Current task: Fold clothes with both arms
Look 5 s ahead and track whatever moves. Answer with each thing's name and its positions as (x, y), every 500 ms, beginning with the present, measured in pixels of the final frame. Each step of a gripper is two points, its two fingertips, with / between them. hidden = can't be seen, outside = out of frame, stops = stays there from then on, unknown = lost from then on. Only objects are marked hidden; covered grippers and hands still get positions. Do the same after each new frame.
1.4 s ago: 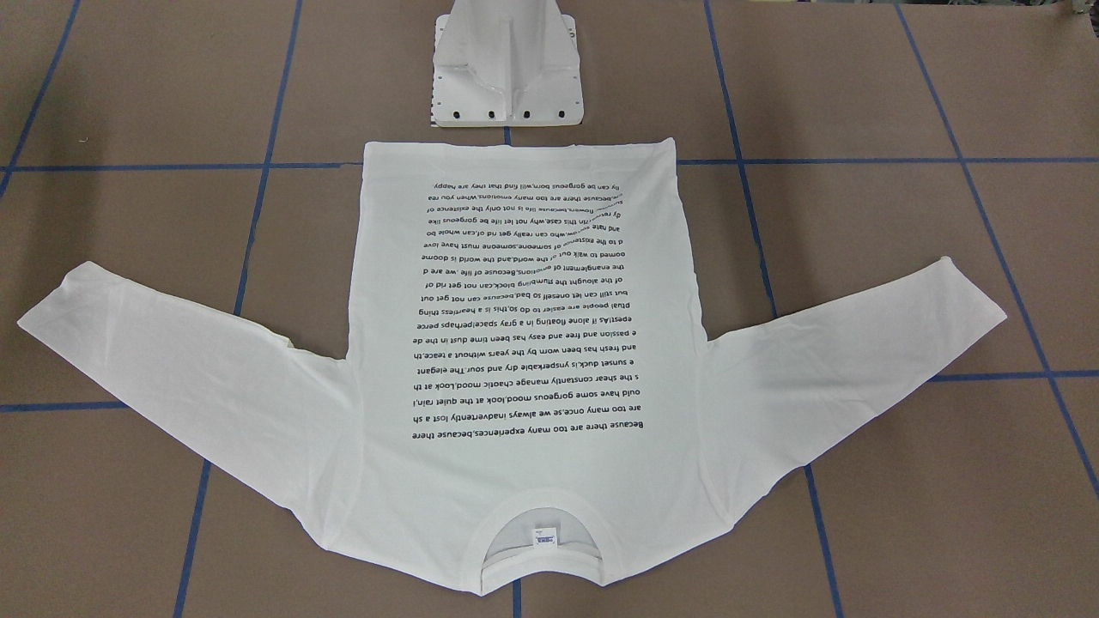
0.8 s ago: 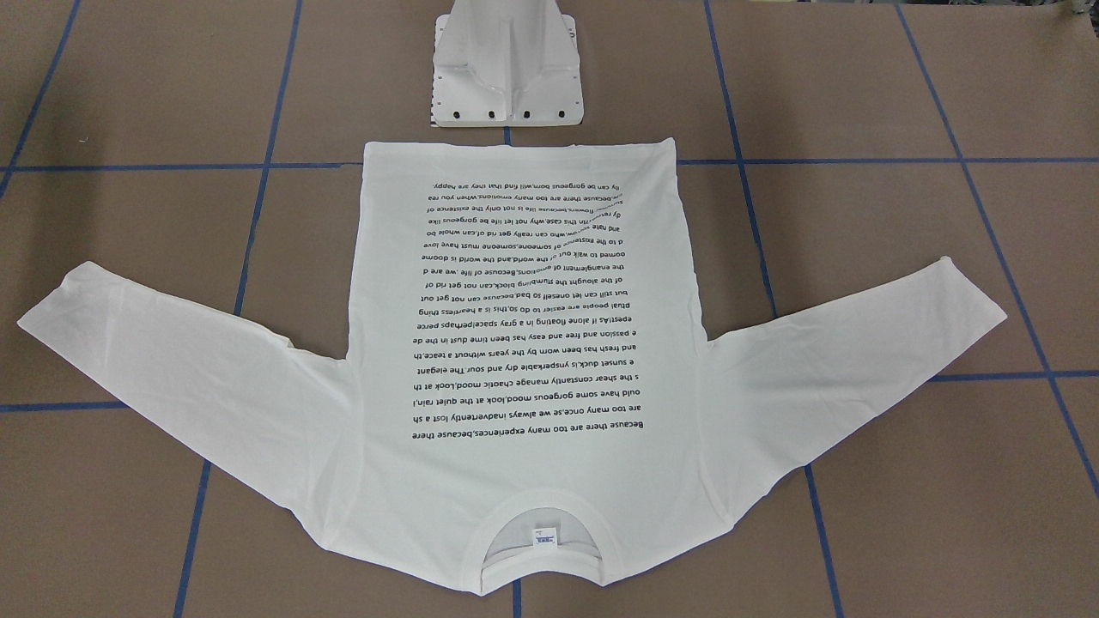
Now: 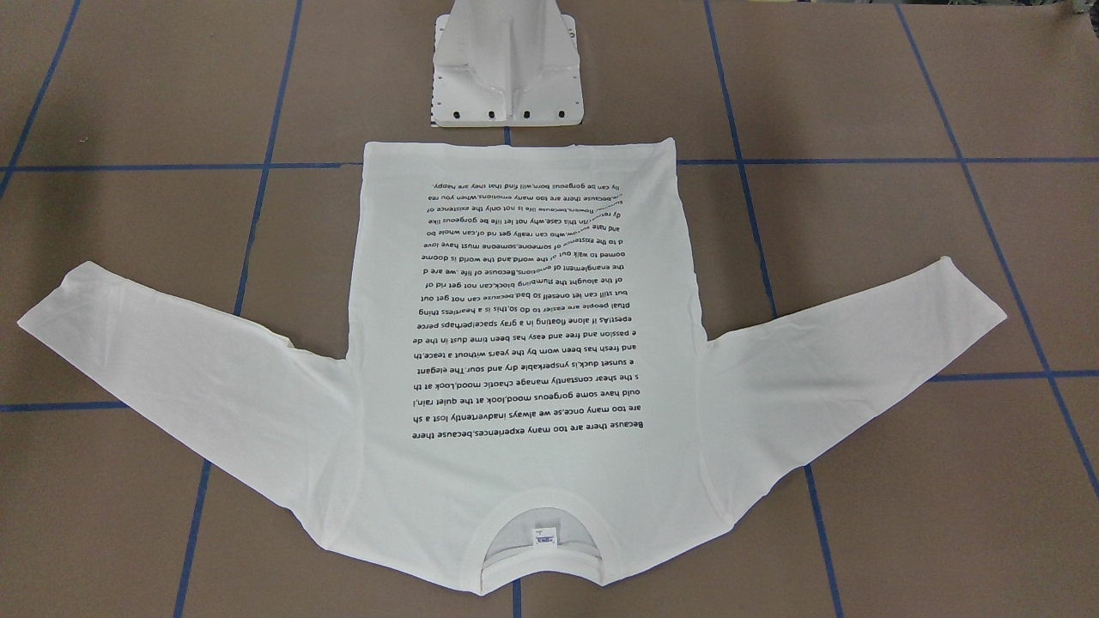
robot's right gripper: outside outside (64, 286)/outside (89, 276)/(32, 268) (84, 279)/(33, 270) (90, 282)/(41, 274) (88, 288)/(43, 281) (80, 289)/(69, 287) (90, 284)/(88, 284) (95, 310)/(93, 310) (161, 371)/(158, 372)

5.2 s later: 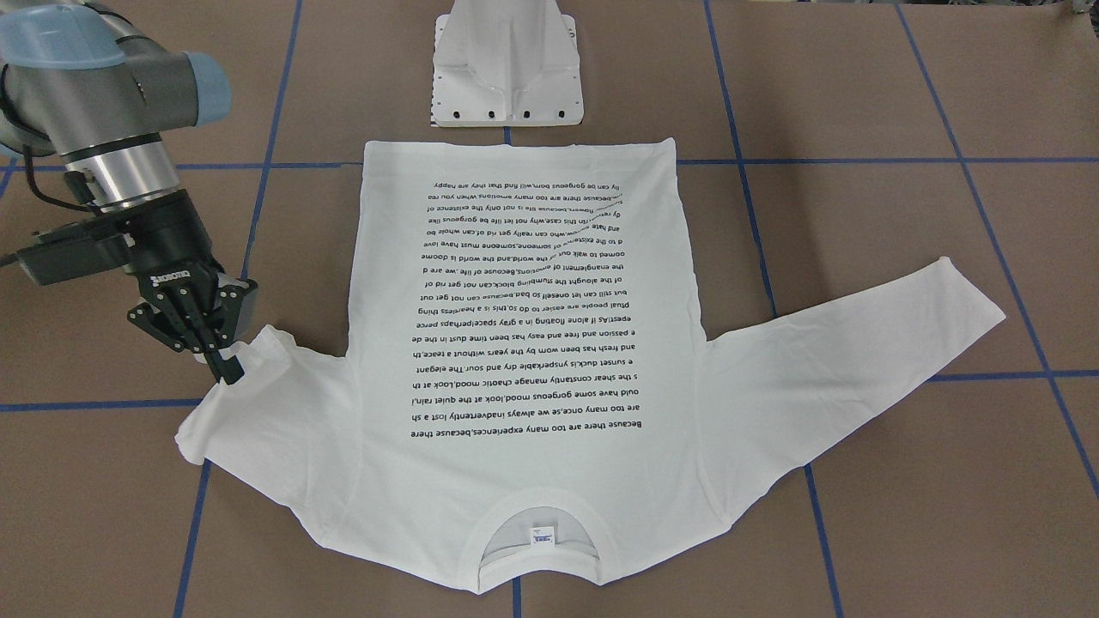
white long-sleeved shirt with black text: (543, 373) (558, 369) (574, 366) stops
robot's left gripper: outside outside outside outside outside outside outside outside outside outside outside/(1038, 252)
robot's right gripper: (231, 383)/(229, 383) (434, 361)/(432, 361) (560, 337)/(557, 338) (605, 318)/(602, 319) (619, 320)/(616, 320) (629, 309)/(626, 310) (658, 290)/(625, 300) (669, 288)/(600, 296) (599, 342)/(521, 341) (407, 406)/(314, 415) (147, 389)/(47, 404)

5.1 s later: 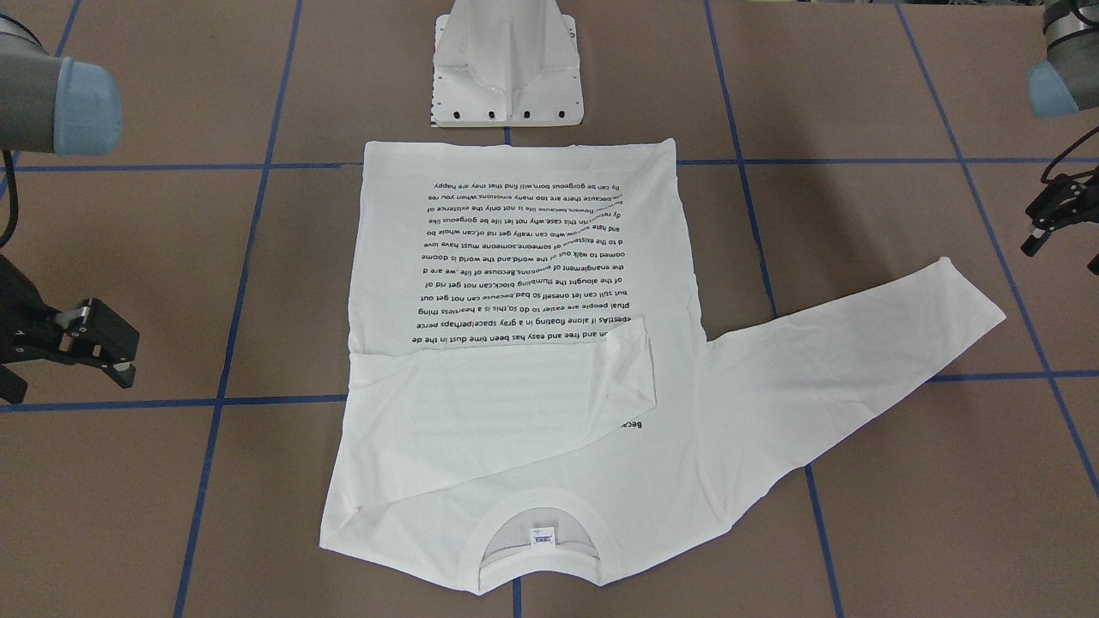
white long-sleeved shirt with black text: (579, 364) (579, 364) (579, 364) (579, 364) (579, 364) (579, 365) (575, 367) (566, 367) (554, 367) (544, 366) (536, 366)
robot's left gripper: (1090, 272)/(1028, 254) (1025, 268)/(968, 252) (987, 270)/(932, 255) (958, 271)/(930, 262) (950, 270)/(926, 262) (943, 271)/(942, 271) (919, 279)/(918, 279) (875, 330)/(874, 329) (716, 379)/(716, 378) (553, 367)/(552, 366) (472, 322)/(472, 321)
robot's right gripper: (130, 381)/(29, 396) (104, 360)/(4, 374) stops

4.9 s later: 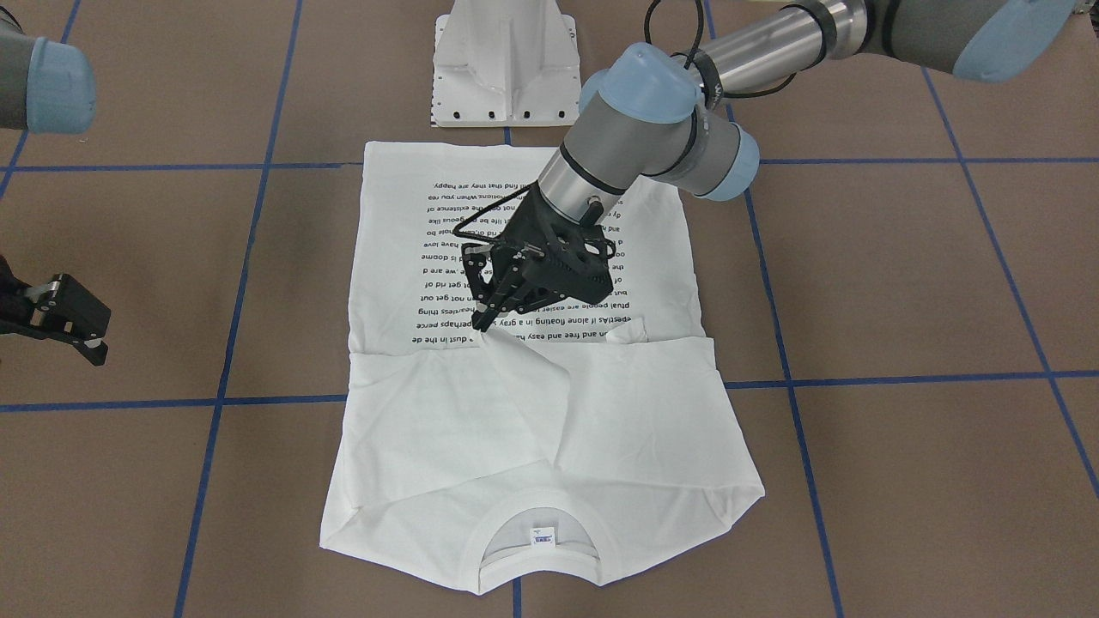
robot's left gripper: (480, 327)/(480, 327) (440, 289)/(439, 289) (429, 281)/(423, 279) (467, 294)/(411, 270) (551, 340)/(490, 314) (715, 355)/(652, 319) (777, 342)/(713, 302) stops
robot's right gripper: (99, 358)/outside (99, 358)/outside (99, 358)/outside (116, 357)/(17, 370) (193, 357)/(100, 369) (351, 373)/(269, 374) (471, 387)/(399, 381) (524, 365)/(459, 356) (524, 348)/(464, 337) (506, 345)/(448, 333) (458, 352)/(402, 345)

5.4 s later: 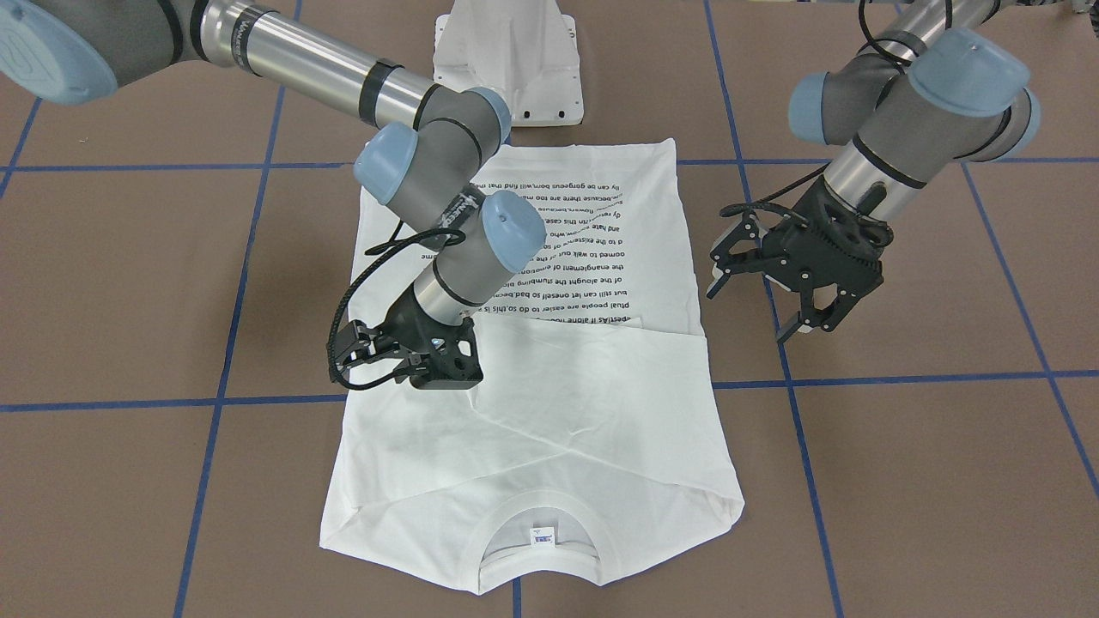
robot's left gripper: (775, 338)/(712, 297) (774, 337)/(711, 296) (774, 337)/(710, 296) (774, 337)/(710, 296) (773, 337)/(710, 296) (773, 337)/(709, 296) (773, 336)/(709, 296) (772, 335)/(709, 296) (772, 335)/(708, 297) (773, 329)/(709, 291) (749, 266)/(690, 234)
robot's right gripper: (397, 377)/(338, 375) (347, 399)/(282, 403) (439, 384)/(372, 383) (482, 353)/(427, 351) (472, 345)/(435, 343) (453, 339)/(434, 338) (424, 353)/(423, 353) (385, 365)/(382, 364) (419, 365)/(364, 367) (410, 286)/(336, 296) (358, 239)/(283, 245)

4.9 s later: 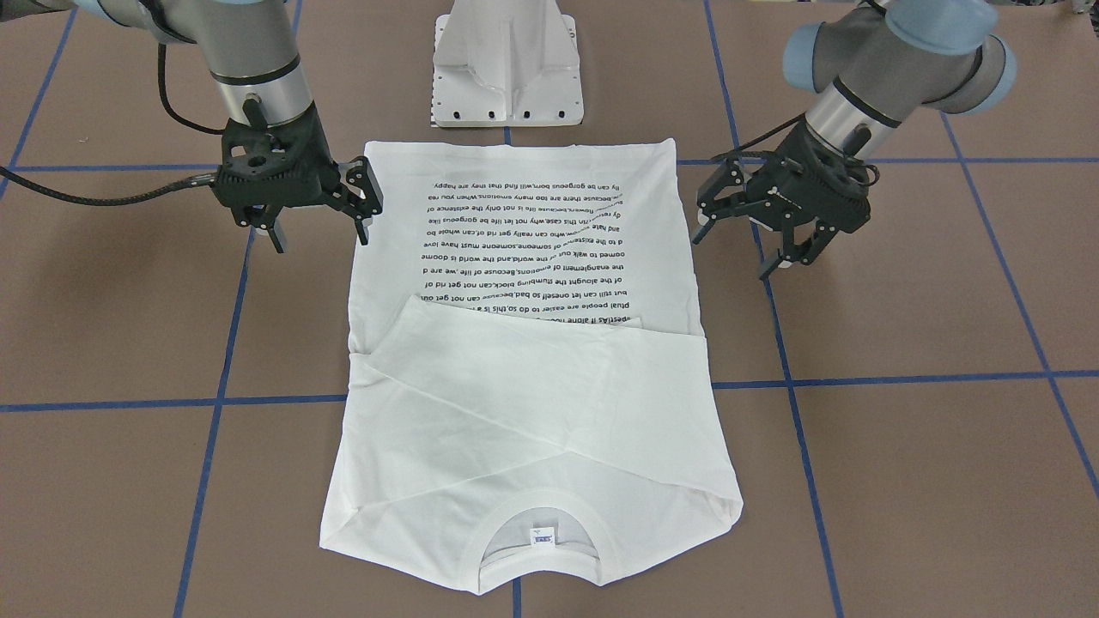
robot's left gripper: (757, 277)/(697, 244) (722, 207)/(667, 186) (706, 176)/(656, 164) (685, 152)/(638, 146) (683, 143)/(638, 142) (677, 148)/(648, 149) (675, 150)/(652, 150) (659, 147)/(659, 147) (645, 140)/(644, 140) stops
robot's right gripper: (364, 242)/(288, 249) (346, 203)/(276, 203) (353, 166)/(290, 165) (342, 159)/(283, 158) (343, 157)/(285, 157) (343, 158)/(285, 157) (345, 157)/(286, 157) (356, 150)/(300, 149) (374, 149)/(332, 146) (380, 149)/(345, 146) (377, 150)/(349, 148)

